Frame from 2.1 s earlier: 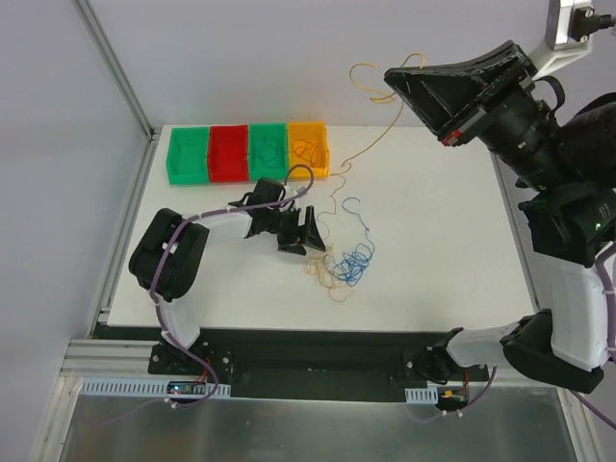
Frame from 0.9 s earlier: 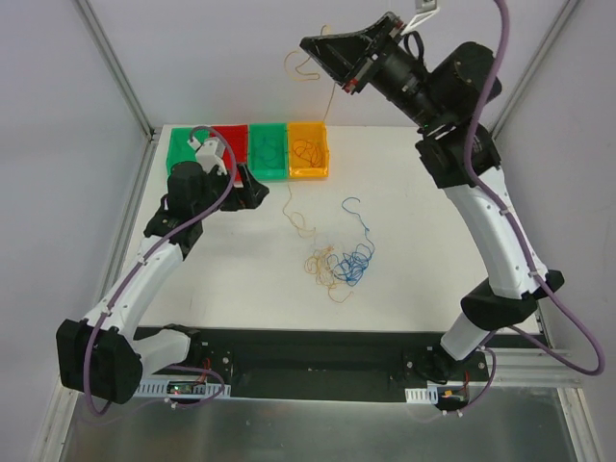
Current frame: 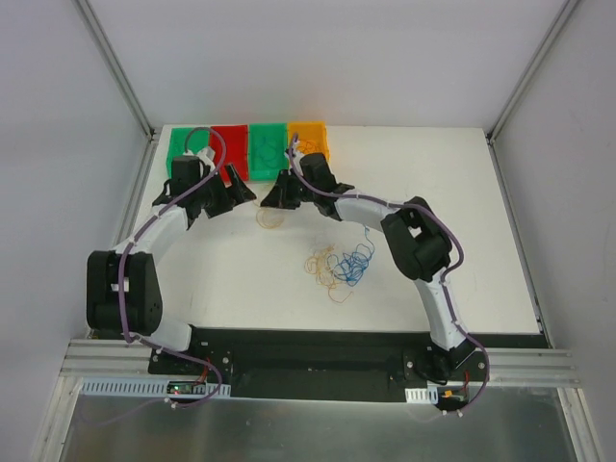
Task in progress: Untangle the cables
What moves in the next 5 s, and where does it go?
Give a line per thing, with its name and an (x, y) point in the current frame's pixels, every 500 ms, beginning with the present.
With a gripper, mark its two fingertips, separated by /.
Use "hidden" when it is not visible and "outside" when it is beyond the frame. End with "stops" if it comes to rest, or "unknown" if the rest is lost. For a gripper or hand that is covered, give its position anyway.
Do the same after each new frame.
yellow cable: (271, 215) (274, 216) (274, 216) (274, 216) (279, 213) (267, 182) (253, 148) (240, 140) (232, 149) (229, 158) (229, 159)
robot's left gripper: (233, 205)/(255, 195) (248, 209)/(271, 203) (262, 203)/(289, 209) (264, 204)/(288, 215) (270, 215)/(274, 217) (254, 169)/(255, 169) (240, 126)/(241, 126) (234, 142)/(235, 142) (232, 148)/(233, 148) (214, 155)/(235, 150) (272, 192)/(286, 192)
robot's right gripper: (262, 204)/(263, 204) (274, 203)/(289, 204) (326, 189)/(343, 192) (361, 180)/(376, 186) (363, 176)/(376, 182) (363, 176)/(377, 182) (364, 175)/(377, 181) (364, 177)/(377, 183) (363, 177)/(376, 183) (360, 179)/(374, 185) (323, 239)/(341, 236)

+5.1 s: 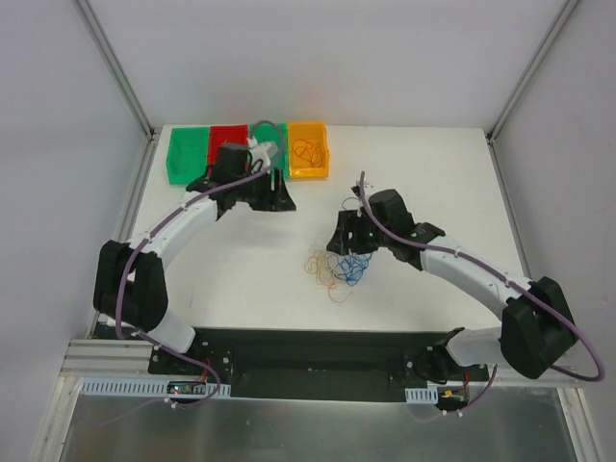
blue cable: (358, 246) (358, 246) (358, 246) (335, 222) (318, 212) (343, 148) (374, 102) (417, 109) (421, 101) (425, 96) (362, 134)
blue cable: (351, 267) (351, 267) (351, 267) (347, 258) (335, 253) (336, 236) (333, 222) (391, 247) (406, 269) (351, 269) (347, 269)
blue cable: (343, 268) (343, 268) (343, 268) (342, 262) (330, 256) (323, 254) (320, 252) (325, 255) stops
yellow cable bundle: (326, 271) (326, 271) (326, 271) (326, 271) (322, 270) (318, 266) (316, 264) stops
white cable: (322, 248) (322, 248) (322, 248) (322, 248) (316, 248) (307, 251) (302, 252) (297, 252) stops
robot's left gripper: (283, 205)/(296, 205) (306, 236)/(318, 237) (308, 237)/(322, 238) (307, 217)/(323, 229) (316, 218)/(328, 228) (312, 240)/(322, 242) (307, 236)/(318, 237) (304, 223)/(323, 230) (350, 202)/(362, 228) (386, 223)/(390, 228) (339, 216)/(355, 234)
robot's right gripper: (328, 247)/(346, 244) (360, 240)/(379, 241) (367, 240)/(367, 240) (337, 195)/(337, 195) (308, 177)/(308, 177) (377, 33)/(377, 33) (428, 5)/(428, 5) (485, 14)/(485, 14) (439, 38)/(439, 38) (450, 27)/(450, 27) (391, 69)/(391, 69)

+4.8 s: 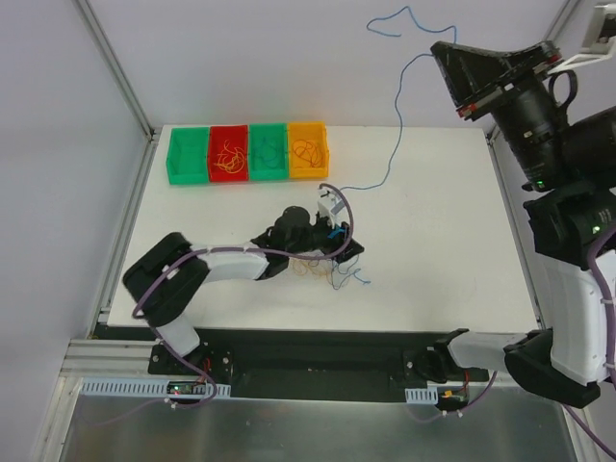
blue cable: (398, 117) (290, 169) (245, 196) (311, 173) (353, 179) (333, 209) (309, 227) (305, 228) (290, 214) (268, 175) (252, 140)
robot's left gripper: (352, 235)/(364, 246) (265, 221)/(290, 244) (187, 243)/(224, 246) (189, 257)/(229, 257) (213, 246)/(252, 250) (271, 160)/(304, 193) (289, 175)/(308, 203) (293, 181)/(304, 199) (292, 194)/(293, 195) (240, 138)/(241, 138) (242, 94)/(243, 94)
robot's right gripper: (434, 42)/(434, 42) (318, 123)/(318, 123) (263, 169)/(263, 169) (346, 146)/(346, 146) (375, 138)/(375, 138) (316, 186)/(316, 186) (305, 192)/(305, 192) (300, 194)/(300, 194) (297, 198)/(304, 181) (333, 170)/(349, 162) (352, 160)/(366, 163)

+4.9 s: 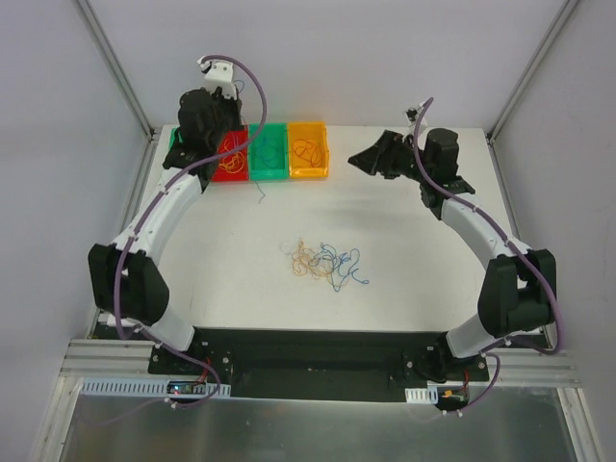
blue cable: (250, 144) (259, 125) (267, 140) (268, 149) (268, 152) stops
robot's left gripper: (240, 100)/(241, 100) (249, 75)/(250, 76) (263, 104)/(264, 105) (265, 130)/(266, 130) (266, 136)/(267, 136) (261, 141)/(273, 139) (251, 128)/(270, 125) (305, 185)/(328, 188) (315, 257)/(335, 268) (287, 268)/(308, 276) (286, 265)/(312, 274)
robot's right gripper: (350, 159)/(364, 161) (358, 154)/(370, 157) (358, 152)/(369, 156) (361, 151)/(371, 155) (360, 150)/(370, 155) (359, 152)/(368, 157) (359, 152)/(367, 156) (356, 181)/(367, 188) (352, 257)/(364, 265) (341, 251)/(352, 258) (348, 243)/(348, 243)

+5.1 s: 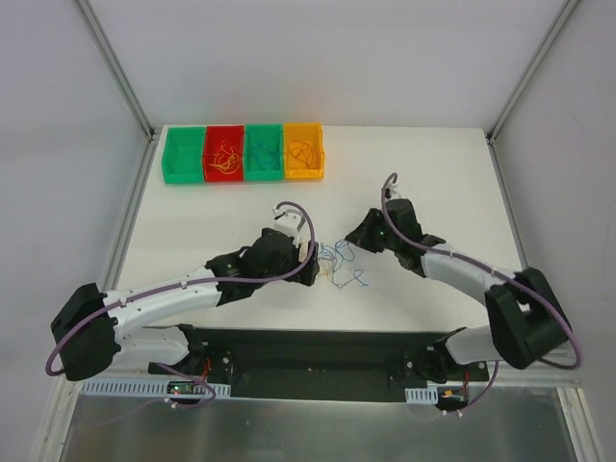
blue cable: (346, 263) (342, 231) (336, 191) (316, 159) (275, 126) (266, 135) (264, 152) stops
robot's left gripper: (288, 256)/(318, 267) (309, 234)/(334, 239) (303, 249)/(325, 251) (276, 227)/(301, 238) (216, 246)/(250, 249) (191, 243)/(228, 243) (188, 244)/(225, 244) (189, 245)/(227, 246) (241, 261)/(270, 264) (295, 239)/(307, 242) (276, 244)/(300, 244)
robot's right gripper: (347, 238)/(347, 238) (341, 206)/(341, 206) (377, 127)/(377, 127) (323, 127)/(323, 127) (276, 95)/(276, 95) (270, 113)/(270, 113) (262, 135)/(267, 136) (269, 141)/(280, 142) (298, 179)/(311, 179) (331, 198)/(342, 197) (328, 200)/(338, 198)

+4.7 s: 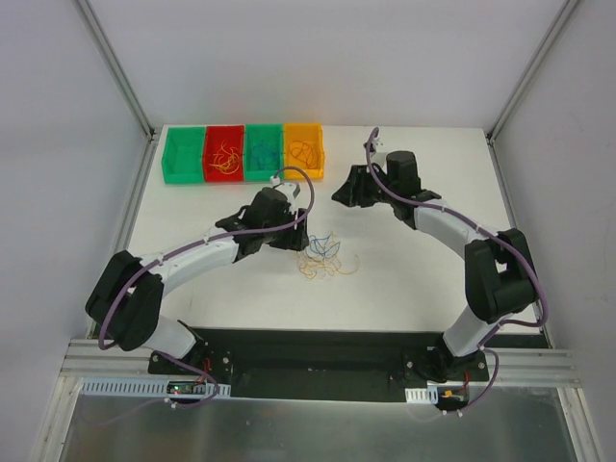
white cable: (300, 256) (298, 249) (296, 243) (286, 214) (215, 148) (223, 164) (241, 202) (254, 239) (246, 231) (243, 229) (230, 203)
robot's left gripper: (289, 237)/(308, 241) (279, 251)/(291, 250) (286, 226)/(287, 226) (288, 178)/(289, 178) (167, 95)/(168, 95) (213, 147)/(214, 147) (227, 188)/(228, 188) (227, 223)/(236, 223) (213, 230)/(246, 223) (227, 224)/(251, 214) (233, 220)/(234, 220)
robot's right gripper: (333, 197)/(343, 195) (326, 204)/(336, 201) (306, 227)/(319, 214) (293, 224)/(302, 216) (304, 211)/(315, 209) (319, 206)/(329, 206) (335, 195)/(346, 196) (335, 194)/(345, 195) (334, 192)/(344, 193) (337, 188)/(346, 190) (340, 184)/(348, 187)

